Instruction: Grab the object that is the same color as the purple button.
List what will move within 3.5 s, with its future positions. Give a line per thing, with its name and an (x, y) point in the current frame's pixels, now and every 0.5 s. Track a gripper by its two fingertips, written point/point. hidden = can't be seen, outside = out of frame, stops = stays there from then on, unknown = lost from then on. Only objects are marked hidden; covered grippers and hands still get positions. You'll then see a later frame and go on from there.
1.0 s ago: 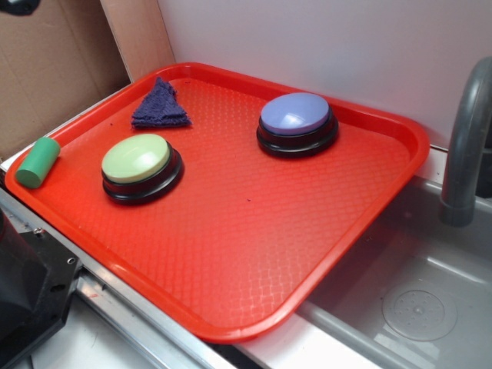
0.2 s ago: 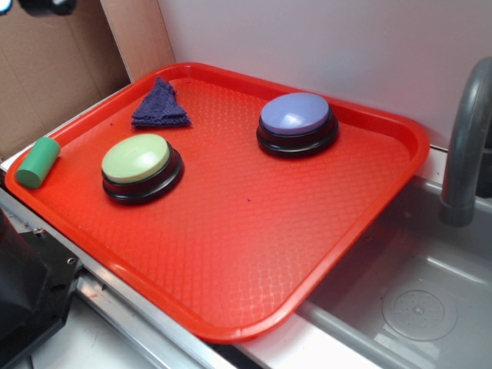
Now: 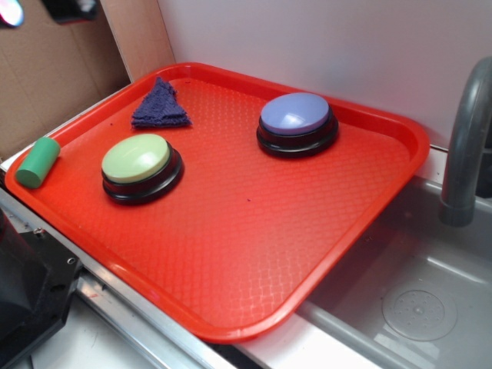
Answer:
purple cloth: (161, 108) (161, 108) (161, 108) (161, 104) (162, 104) (165, 104) (162, 101) (153, 94)
robot's right gripper: (24, 28)/(81, 22) (79, 65)/(136, 46) (117, 108)/(163, 89) (125, 119)/(166, 97) (136, 116)/(165, 100) (139, 111)/(158, 101) (140, 106)/(154, 101) (141, 84)/(155, 82)

